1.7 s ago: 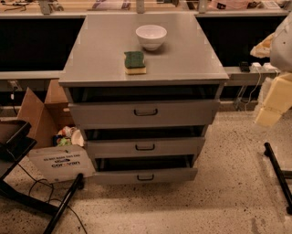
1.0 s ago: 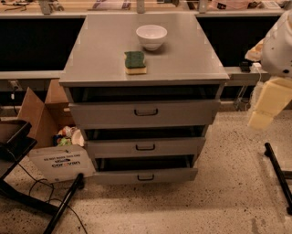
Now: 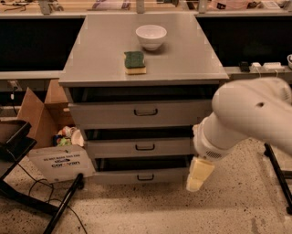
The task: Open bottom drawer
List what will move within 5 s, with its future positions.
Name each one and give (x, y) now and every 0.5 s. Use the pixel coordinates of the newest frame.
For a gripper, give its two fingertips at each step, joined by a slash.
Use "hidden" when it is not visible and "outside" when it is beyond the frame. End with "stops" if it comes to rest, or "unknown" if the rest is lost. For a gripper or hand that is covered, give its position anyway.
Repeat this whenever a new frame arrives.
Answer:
robot gripper with yellow fingers: (191, 190)/(193, 128) (183, 192)/(188, 133) (177, 193)/(182, 135) (168, 190)/(169, 139) (164, 187)/(162, 142) (165, 189)/(163, 146) (165, 194)/(163, 152) (165, 197)/(163, 159) (166, 198)/(164, 161) (167, 198)/(165, 162) (168, 197)/(167, 165)

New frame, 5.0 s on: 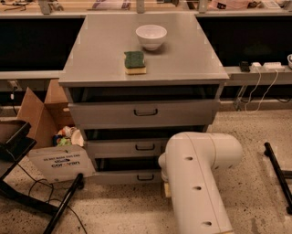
gray drawer with black handle: (145, 170) (145, 173) (145, 175) (145, 176) (145, 178) (145, 178) (145, 178) (145, 178) (145, 178) (145, 180) (145, 183)
robot gripper with yellow fingers: (168, 197)/(167, 165) (171, 191)/(170, 171) (175, 191)/(173, 172) (178, 194)/(176, 170) (182, 197)/(179, 169) (182, 202)/(180, 172) (183, 207)/(181, 174) (183, 210)/(181, 176) (183, 210)/(181, 177) (185, 208)/(183, 184) (186, 205)/(185, 192)

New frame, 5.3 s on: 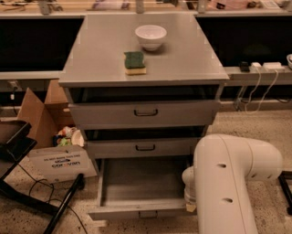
gray drawer with black handle: (145, 189) (145, 190) (145, 192) (145, 193) (146, 194) stops
robot gripper with yellow fingers: (190, 212)/(188, 204) (191, 214)/(189, 207) (193, 216)/(191, 210) (194, 218)/(193, 212) (195, 219)/(193, 213) (195, 222)/(193, 211) (194, 229)/(193, 205) (193, 232)/(191, 202) (193, 227)/(192, 208) (193, 223)/(192, 214) (197, 224)/(196, 217)

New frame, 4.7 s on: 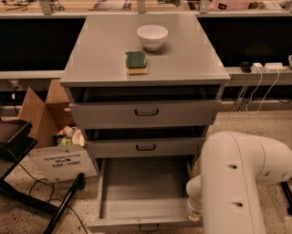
robot gripper with yellow fingers: (193, 222)/(192, 216) (199, 225)/(197, 217) (204, 228)/(203, 218) (206, 231)/(204, 217) (201, 232)/(198, 213) (195, 232)/(192, 208) (193, 232)/(190, 207) (194, 232)/(192, 212) (198, 231)/(197, 220) (202, 231)/(200, 222) (204, 231)/(203, 223)

